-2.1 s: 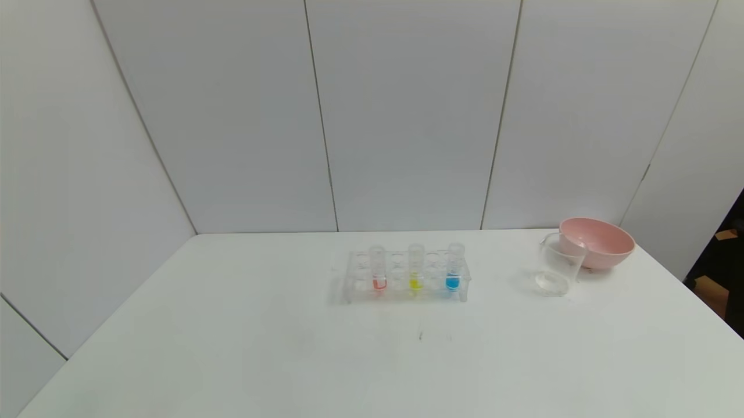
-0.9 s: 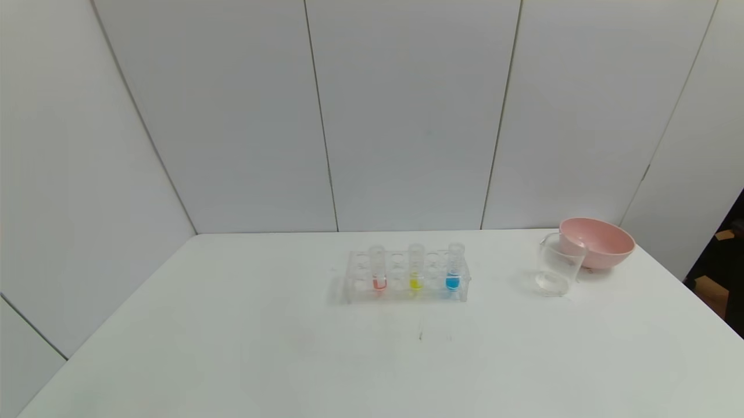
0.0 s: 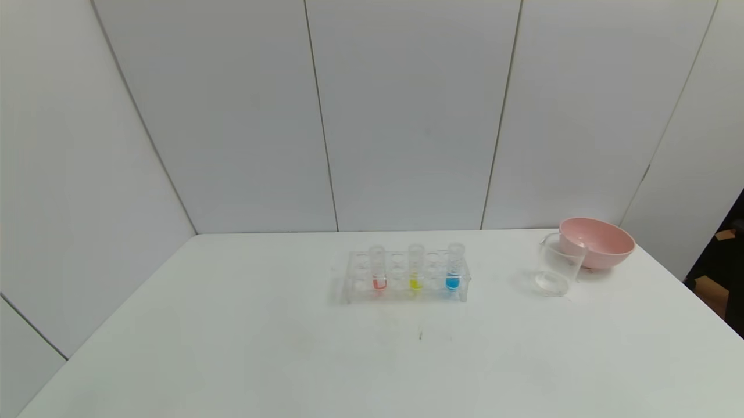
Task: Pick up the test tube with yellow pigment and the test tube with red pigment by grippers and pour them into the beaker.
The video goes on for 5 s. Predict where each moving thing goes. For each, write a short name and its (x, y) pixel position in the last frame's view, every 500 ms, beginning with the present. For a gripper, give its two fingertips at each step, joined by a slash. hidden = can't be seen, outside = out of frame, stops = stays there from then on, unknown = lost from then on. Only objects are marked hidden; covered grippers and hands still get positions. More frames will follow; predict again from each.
robot's right gripper: outside outside (742, 297)/outside (624, 278)/(700, 270) (495, 275)/(571, 266) (395, 293)/(465, 282) (356, 291)/(417, 281) (339, 288)/(395, 278) (347, 272)/(398, 265) (358, 256)/(405, 254) (357, 256)/(404, 253)

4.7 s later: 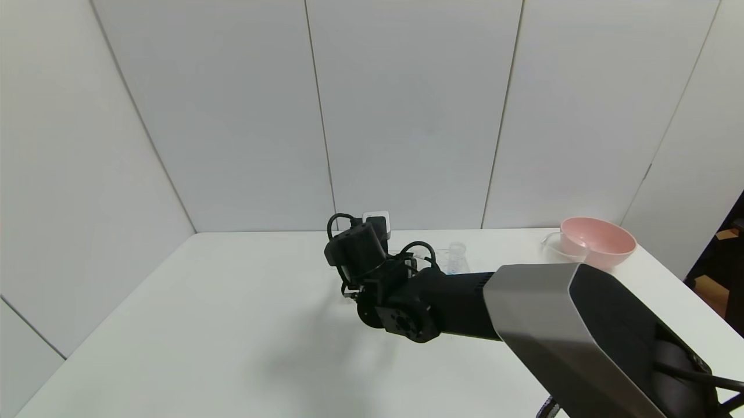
test tube with red pigment: hidden hidden hidden hidden hidden hidden hidden hidden (409, 261) (494, 253) (573, 229)
robot's right gripper: (359, 258)/(406, 255) (356, 256)/(403, 253) (355, 258)/(402, 254) (367, 257)/(389, 255) (372, 257)/(385, 256) (374, 253)/(387, 252) (375, 225)/(389, 224) (374, 219)/(389, 218) (383, 258)/(398, 253) (479, 241)/(489, 233) (576, 220)/(581, 212)

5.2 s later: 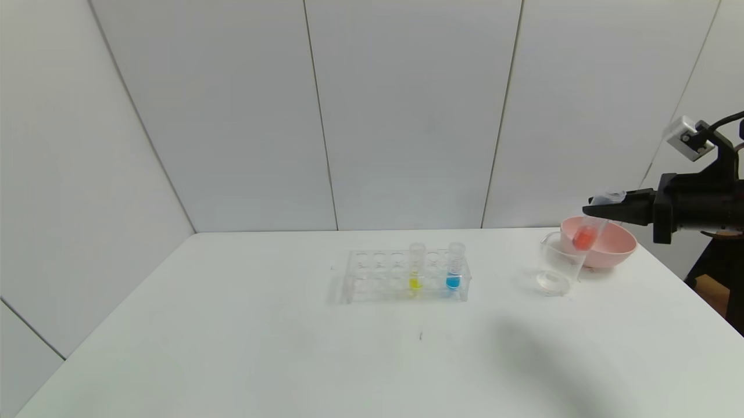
test tube with red pigment: (595, 221) (624, 220) (649, 226) (634, 230) (616, 232) stops
robot's right gripper: (587, 211)/(592, 204) (611, 211)/(614, 203) (641, 226)/(643, 216) (621, 232)/(622, 221) (603, 236)/(605, 225) (601, 237)/(603, 226) stops

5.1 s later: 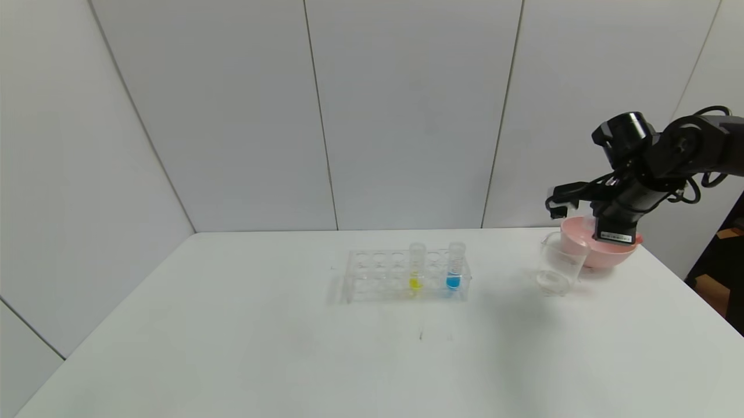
test tube with red pigment: (611, 231) (611, 232) (610, 232) (609, 232) (610, 230) (612, 230) (615, 228) (616, 225) (618, 221) (617, 216) (619, 211)
robot's right gripper: (598, 236)/(599, 223) (597, 235)/(598, 222) (596, 237)/(597, 224) (598, 236)/(598, 223) (597, 234)/(597, 220) (599, 234)/(599, 220) (605, 232)/(604, 218) (606, 230)/(605, 216) (611, 227)/(609, 213) (611, 221)/(609, 207) (611, 217)/(610, 203)

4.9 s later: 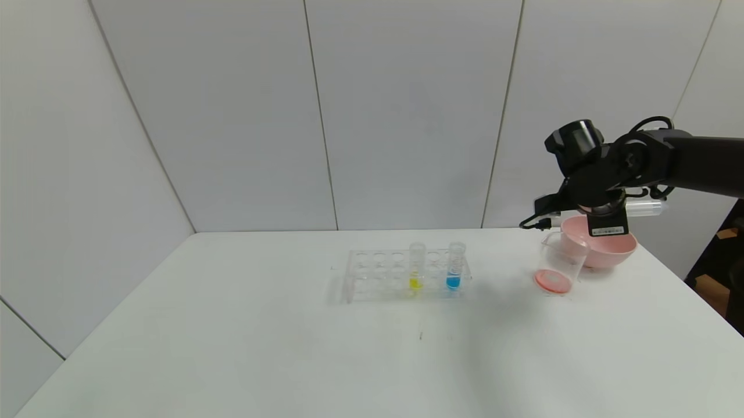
test tube with red pigment: (620, 212) (615, 205) (602, 184) (588, 163) (595, 163) (603, 165) (601, 187) (600, 203) (601, 211) (602, 219) (604, 225)
robot's right gripper: (611, 218)/(609, 204) (607, 214)/(606, 200) (578, 200)/(584, 190) (575, 157)/(586, 151) (597, 128)/(610, 126) (605, 138)/(617, 137) (600, 167)/(612, 167) (601, 194)/(612, 193) (604, 201)/(615, 200) stops

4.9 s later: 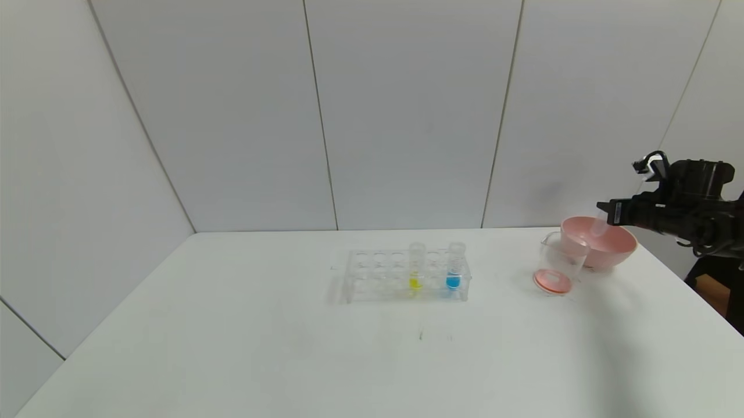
test tube with red pigment: (602, 219) (608, 241) (607, 243) (606, 244) (606, 244) hidden (606, 244) stops
robot's right gripper: (603, 205)/(614, 204) (595, 205)/(621, 205) (592, 203)/(627, 202) (585, 186)/(628, 187) (572, 188)/(625, 188) (514, 211)/(580, 210) (448, 254)/(516, 251) (405, 282)/(469, 275) (391, 297)/(451, 289) (389, 285)/(446, 281) (387, 276)/(440, 273)

